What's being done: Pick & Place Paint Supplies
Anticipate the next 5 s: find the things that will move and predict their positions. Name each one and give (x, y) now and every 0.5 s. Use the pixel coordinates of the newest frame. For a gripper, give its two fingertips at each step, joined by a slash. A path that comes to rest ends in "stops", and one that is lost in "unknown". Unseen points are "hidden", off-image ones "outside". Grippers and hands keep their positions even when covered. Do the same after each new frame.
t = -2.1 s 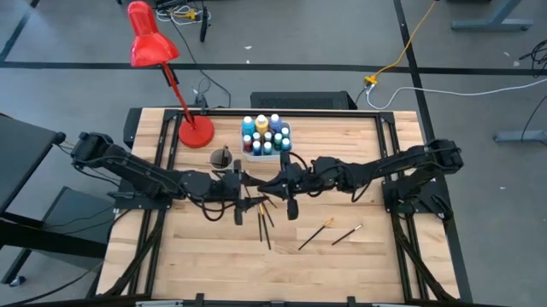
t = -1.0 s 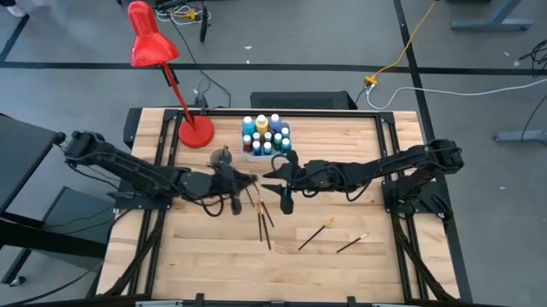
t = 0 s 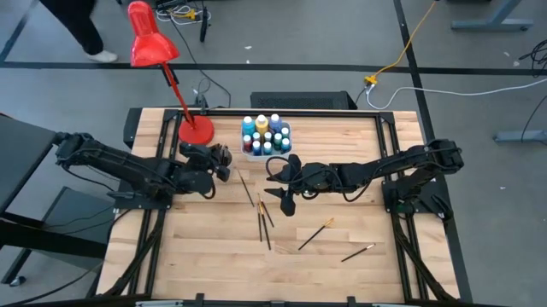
robot's left gripper: (220, 145)/(222, 146) (222, 147)/(227, 150) (238, 146)/(244, 153) (248, 172)/(250, 182) (258, 184)/(260, 193) (261, 197)/(264, 205) (255, 204)/(258, 210) stops
robot's right gripper: (264, 190)/(267, 180) (264, 190)/(267, 180) (264, 190)/(267, 180) (264, 190)/(267, 180) (264, 190)/(266, 179) (264, 190)/(266, 179) (264, 190)/(266, 179) (264, 190)/(266, 179) (266, 201)/(266, 190) (298, 208)/(299, 198) (333, 223)/(331, 213)

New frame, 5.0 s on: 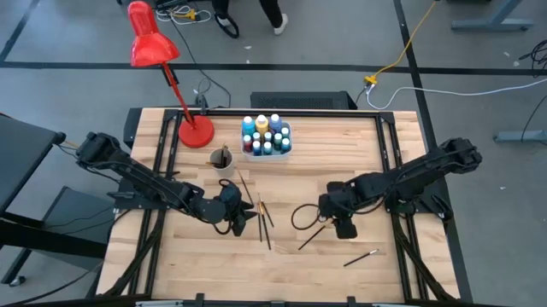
paintbrush with gold ferrule: (316, 234) (316, 234) (314, 231) (301, 234) (281, 240) (267, 239) (261, 225) (257, 214) (257, 207) (244, 186) (228, 162)
robot's left gripper: (254, 207)/(257, 214) (254, 207)/(258, 214) (255, 206)/(258, 214) (256, 205)/(259, 213) (260, 199)/(264, 205) (264, 207)/(266, 215) (265, 206)/(267, 214) (268, 205)/(269, 209) (267, 204)/(267, 206) (261, 195)/(261, 196) (232, 148)/(233, 149)
robot's right gripper: (333, 223)/(331, 213) (332, 226)/(327, 216) (332, 222)/(331, 219) (322, 221)/(322, 221) (292, 215)/(292, 215) (275, 213)/(275, 213) (268, 204)/(268, 204) (267, 197)/(266, 197) (267, 197)/(267, 197) (278, 173)/(279, 170) (278, 174)/(279, 171)

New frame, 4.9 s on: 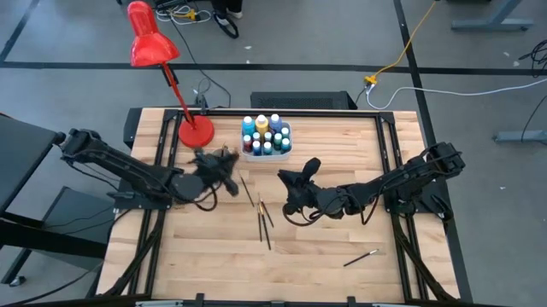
robot's left gripper: (239, 155)/(240, 156) (223, 140)/(224, 141) (228, 138)/(229, 139) (228, 138)/(233, 141) (239, 150)/(244, 155) (246, 163)/(249, 170) stops
robot's right gripper: (278, 173)/(280, 170) (270, 191)/(270, 187) (267, 207)/(266, 205) (268, 195)/(269, 191) (269, 192)/(270, 189) (269, 192)/(270, 189) (269, 192)/(270, 189) (269, 192)/(270, 189) (266, 206)/(266, 202) (271, 213)/(271, 209) (292, 228)/(293, 225)

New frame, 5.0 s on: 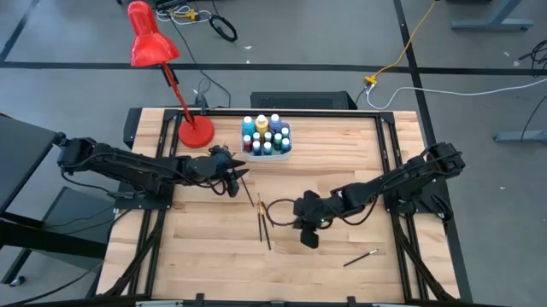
paintbrush with silver ferrule: (361, 258) (361, 258) (361, 258) (361, 257) hidden hidden (309, 231) (289, 227) (273, 216) (263, 192) (256, 183)
robot's left gripper: (246, 163)/(249, 170) (246, 162)/(249, 169) (249, 157)/(252, 164) (253, 159)/(256, 167) (253, 159)/(256, 167) (253, 159)/(256, 167) (254, 159)/(256, 165) (256, 174)/(257, 179) (256, 177)/(257, 183) (257, 174)/(257, 182) (258, 167)/(257, 176)
robot's right gripper: (292, 228)/(293, 225) (338, 267)/(336, 264) (359, 251)/(357, 246) (380, 258)/(378, 249) (377, 252)/(376, 248) (369, 245)/(369, 245) (318, 212)/(318, 212) (293, 202)/(293, 202) (267, 198)/(267, 198) (262, 169)/(262, 169) (259, 166)/(259, 166)

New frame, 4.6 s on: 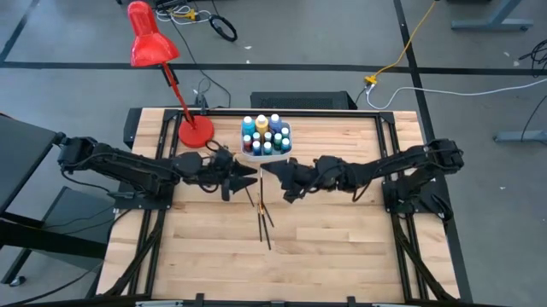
paintbrush with silver ferrule: (262, 186) (255, 182) (249, 178) (244, 175) (239, 171) (233, 166) (226, 161) (219, 157) stops
robot's left gripper: (257, 172)/(257, 181) (258, 166)/(257, 175) (258, 164)/(257, 173) (258, 170)/(258, 175) (257, 170)/(258, 171) (254, 166)/(254, 166) (228, 146)/(229, 147) (223, 143)/(225, 143) (227, 137)/(233, 142) (245, 161)/(247, 168) (255, 193)/(255, 199)
robot's right gripper: (261, 166)/(261, 166) (258, 165)/(258, 165) (247, 154)/(247, 154) (247, 155)/(247, 155) (246, 165)/(246, 165) (260, 169)/(260, 168) (292, 177)/(292, 176) (292, 181)/(292, 180) (293, 183)/(293, 179) (293, 189)/(293, 177) (292, 188)/(293, 178)

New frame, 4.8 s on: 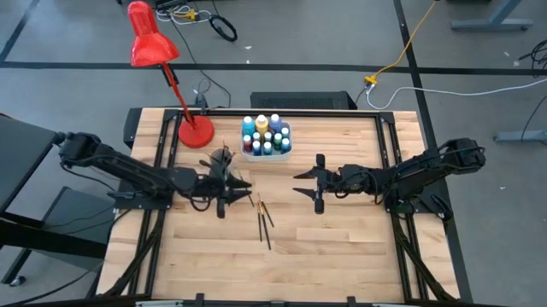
robot's left gripper: (252, 185)/(252, 192) (260, 205)/(260, 211) (273, 217)/(274, 223) (272, 215)/(273, 221) (277, 213)/(277, 220) (270, 208)/(272, 216) (268, 209)/(271, 217) (268, 209)/(271, 217) (269, 209)/(272, 217) (270, 211)/(272, 220) (271, 215)/(273, 223)
robot's right gripper: (292, 188)/(293, 177) (292, 188)/(293, 178) (292, 189)/(293, 178) (293, 190)/(293, 179) (280, 209)/(280, 199) (265, 211)/(268, 202) (266, 208)/(269, 200) (264, 205)/(268, 196) (261, 210)/(264, 201) (263, 207)/(266, 198) (263, 206)/(264, 202)

